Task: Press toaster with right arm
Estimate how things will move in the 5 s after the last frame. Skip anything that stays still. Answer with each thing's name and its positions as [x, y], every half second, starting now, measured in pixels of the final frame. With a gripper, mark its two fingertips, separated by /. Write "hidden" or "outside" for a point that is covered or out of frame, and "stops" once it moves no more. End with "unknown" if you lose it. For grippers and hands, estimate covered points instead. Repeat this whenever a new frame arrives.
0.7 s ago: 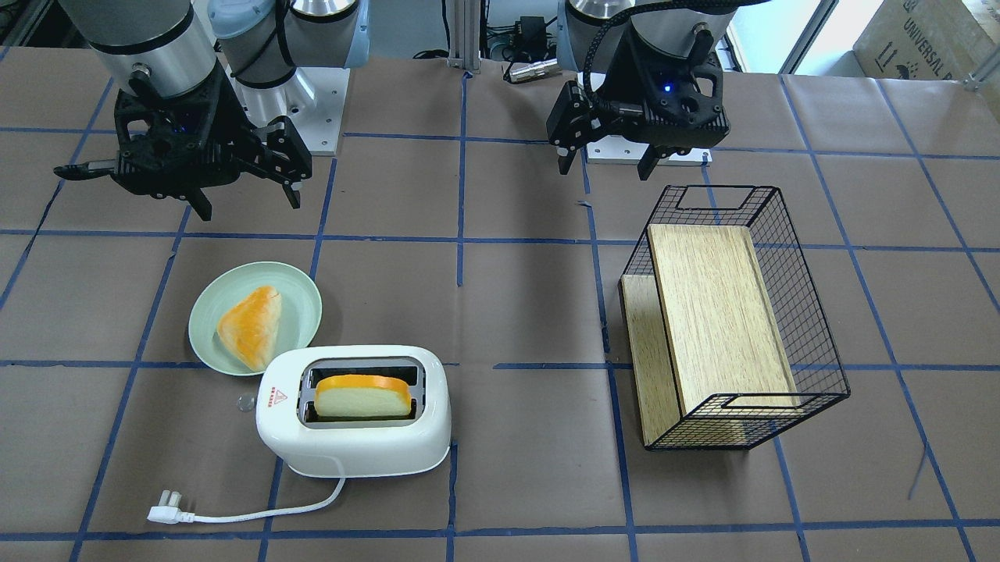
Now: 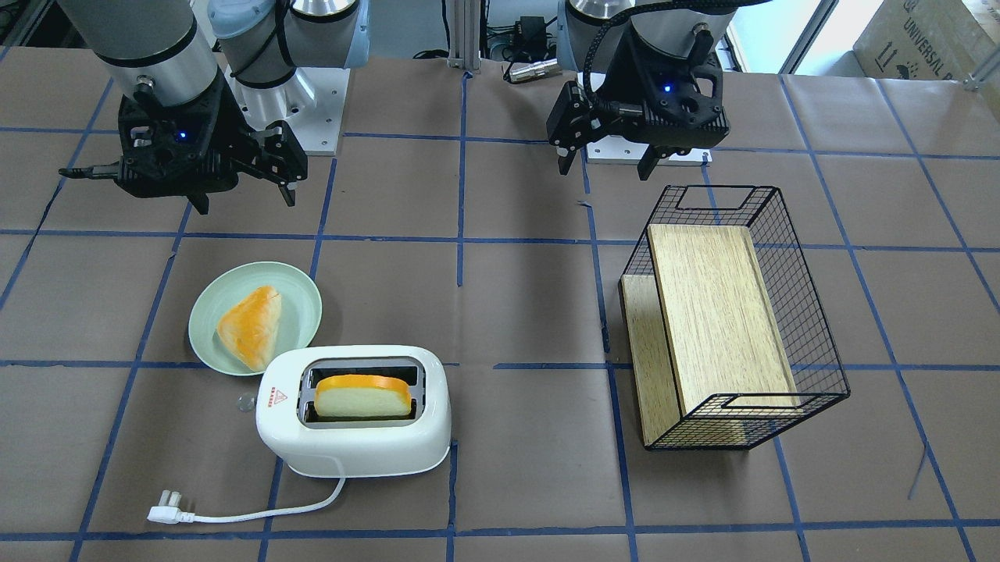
left gripper: [203, 214]/[291, 205] [204, 213]/[291, 204] [199, 224]/[285, 208] [188, 265]/[268, 234] [206, 319]/[257, 297] [224, 373]/[246, 360] [237, 408]/[242, 400] [245, 414]/[248, 406] [248, 418]/[251, 410] [249, 422]/[252, 415] [239, 422]/[247, 410]

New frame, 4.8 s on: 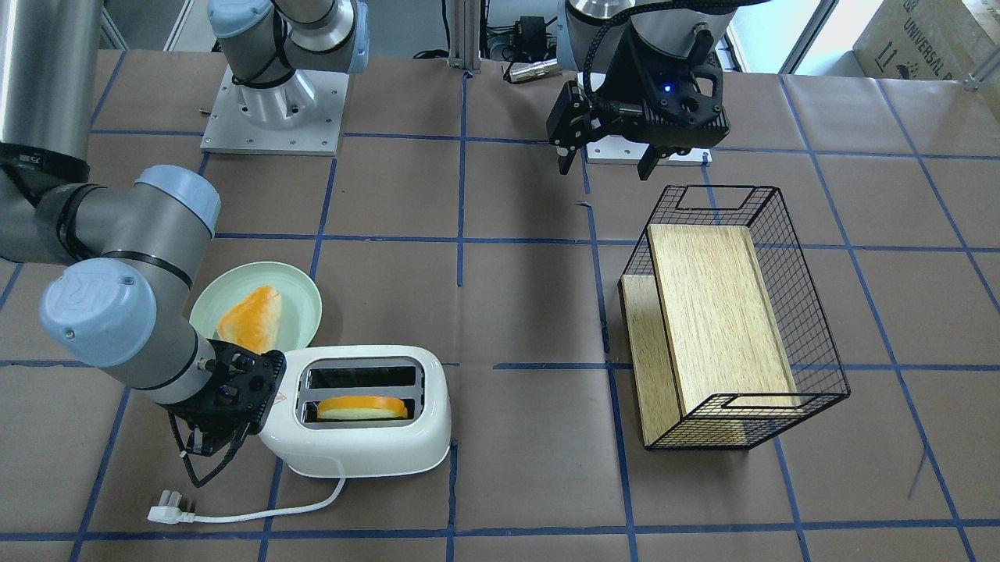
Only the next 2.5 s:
rectangular bread slice with orange crust: [362, 415] [362, 406] [361, 397] stops
left gripper: [250, 425]/[253, 417] [227, 420]/[241, 404] [204, 415]/[228, 390] [201, 362]/[242, 340] [204, 293]/[265, 278] [207, 225]/[288, 216]

